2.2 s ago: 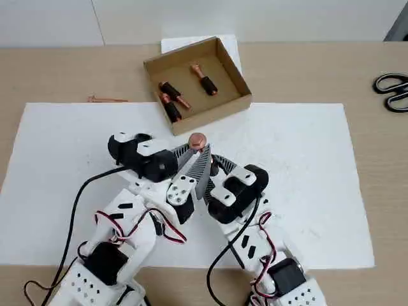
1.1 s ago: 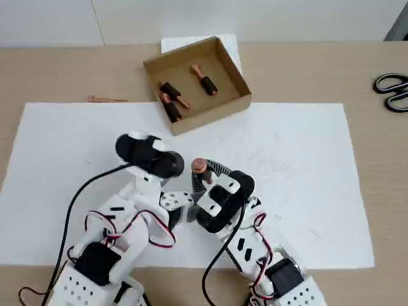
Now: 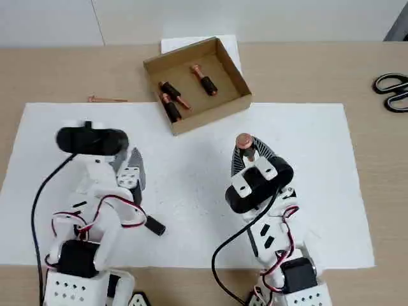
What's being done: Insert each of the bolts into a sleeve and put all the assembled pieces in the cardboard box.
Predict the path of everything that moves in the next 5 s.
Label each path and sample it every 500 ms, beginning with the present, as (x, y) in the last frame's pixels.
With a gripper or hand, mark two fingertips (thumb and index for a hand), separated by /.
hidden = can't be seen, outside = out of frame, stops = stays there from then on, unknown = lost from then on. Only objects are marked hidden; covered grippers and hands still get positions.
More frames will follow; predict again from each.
copper bolt: (247, 148) hidden hidden hidden hidden (181, 89) stops
black sleeve: (249, 151) hidden hidden hidden hidden (177, 85) stops
copper bolt with black sleeve: (204, 79) (204, 79) (204, 79) hidden hidden hidden hidden hidden (223, 76) stops
left gripper: (125, 147)/(136, 148) (136, 148)/(143, 150) (143, 150)/(149, 151) (143, 146)/(149, 147) (143, 145)/(149, 146) (143, 145)/(149, 146) (143, 145)/(149, 146) (143, 144)/(149, 145) (143, 144)/(149, 145) (143, 144)/(149, 145) (109, 149)/(116, 149)
right gripper: (237, 147)/(252, 137) (225, 111)/(239, 102) (207, 70)/(217, 64) (200, 71)/(210, 66) (190, 80)/(200, 74) (179, 82)/(200, 69) (201, 74)/(232, 57) (244, 64)/(277, 49) (286, 54)/(323, 40) (294, 98)/(332, 84) (244, 143)/(272, 130)

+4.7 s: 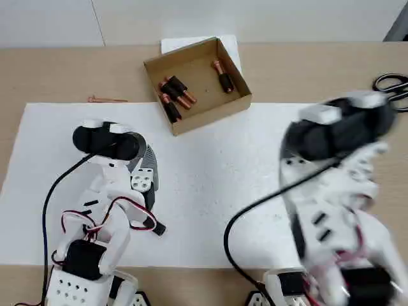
left gripper: (143, 144)/(149, 145) (86, 152)/(94, 151) (44, 175)/(49, 173) (42, 177)/(47, 176) (44, 179)/(48, 177) (45, 179)/(49, 177) (45, 179)/(49, 177) (45, 179)/(49, 177) (68, 173)/(75, 172) (98, 171)/(105, 170) (128, 171)/(134, 172)
right gripper: (287, 131)/(325, 116) (215, 150)/(236, 139) (162, 205)/(188, 189) (147, 233)/(163, 204) (148, 234)/(161, 209) (148, 233)/(159, 217) (151, 227)/(161, 216) (150, 200)/(160, 190) (163, 136)/(175, 127) (185, 120)/(198, 110) (211, 140)/(225, 130)

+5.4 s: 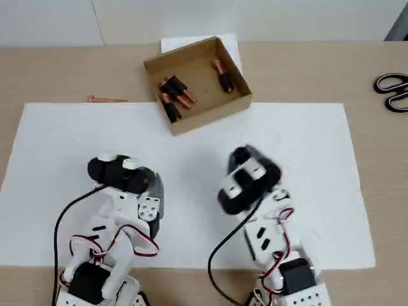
black sleeve: (242, 157) (208, 187) (202, 200) stops
copper bolt: (107, 99) (107, 99) (107, 99) (107, 99) (107, 99) (107, 99) (107, 99) (107, 99) (107, 99) (107, 99) (98, 98)
left gripper: (152, 172)/(157, 173) (156, 185)/(162, 186) (158, 189)/(164, 191) stops
right gripper: (231, 157)/(247, 146) (201, 189)/(213, 179) (196, 203)/(207, 194) stops
hand on the left: outside outside outside outside outside outside outside outside outside (38, 129)/(43, 107) (75, 106)/(80, 93)

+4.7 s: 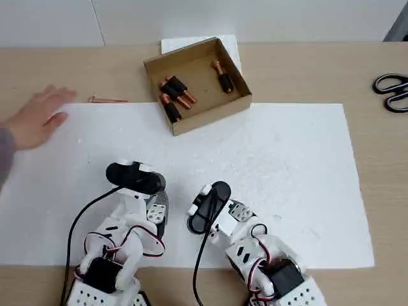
copper bolt: (107, 99) (91, 97) (79, 100) (110, 160) (110, 160) (110, 160) (110, 160) (110, 160) (110, 160) hidden hidden
left gripper: (159, 189)/(164, 191) (159, 189)/(164, 191) (159, 189)/(164, 191) (159, 189)/(164, 191) (159, 189)/(164, 191) (159, 189)/(164, 191) (160, 190)/(165, 191) (161, 187)/(167, 188) (143, 172)/(151, 174) (122, 169)/(137, 175) (102, 167)/(122, 176)
hand on the left: (66, 115)/(75, 94) (82, 99)/(84, 93) (68, 99)/(73, 87) outside outside outside outside outside outside outside outside

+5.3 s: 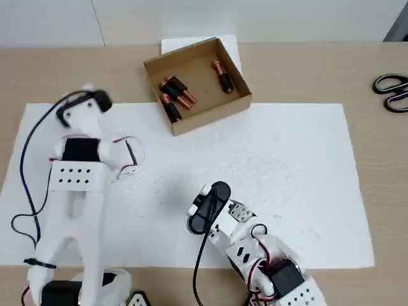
black sleeve: (201, 202) (201, 202) (201, 202) (201, 202) (201, 202) (201, 202) (201, 202) (201, 202) (202, 202) (203, 200) (205, 187)
copper bolt: hidden hidden (110, 160) (110, 160) (110, 160) (109, 162) (111, 169) (131, 164) (127, 175) (128, 176) (149, 144)
left gripper: (89, 166)/(113, 177) (87, 168)/(111, 172) (85, 170)/(109, 167) (88, 171)/(109, 162) (91, 170)/(110, 157) (94, 170)/(109, 156) (100, 169)/(108, 164) (121, 160)/(128, 158) (114, 162)/(124, 162) (114, 158)/(125, 159) (137, 130)/(150, 128)
right gripper: (196, 205)/(206, 196) (196, 205)/(206, 196) (196, 205)/(206, 196) (196, 205)/(206, 196) (196, 205)/(206, 196) (196, 205)/(206, 196) (196, 205)/(206, 196) (196, 205)/(206, 196) (196, 205)/(207, 196) (196, 202)/(207, 193) (196, 187)/(208, 177)

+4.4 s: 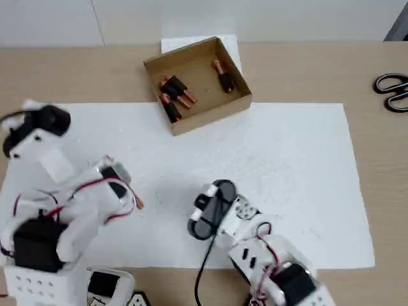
black sleeve: (203, 203) (205, 190) (207, 177) (208, 179) (202, 183) (193, 187) (190, 184) (196, 180) (194, 179) stops
copper bolt: (124, 183) (145, 150) (167, 117) (168, 130) (172, 153) (180, 156) (170, 150) (171, 156) (177, 162) (183, 168) (189, 175)
left gripper: (110, 164)/(120, 165) (133, 135)/(145, 134) (155, 107)/(170, 104) (157, 124)/(171, 119) (161, 148)/(175, 144) (168, 150)/(183, 147) (159, 145)/(173, 141) (160, 149)/(173, 145) (167, 154)/(190, 156) (174, 159)/(206, 166) (174, 159)/(211, 171)
right gripper: (196, 205)/(207, 196) (196, 190)/(208, 180) (196, 175)/(208, 164) (197, 178)/(210, 168) (192, 181)/(203, 171) (182, 185)/(193, 173) (178, 182)/(190, 169) (183, 177)/(196, 165) stops

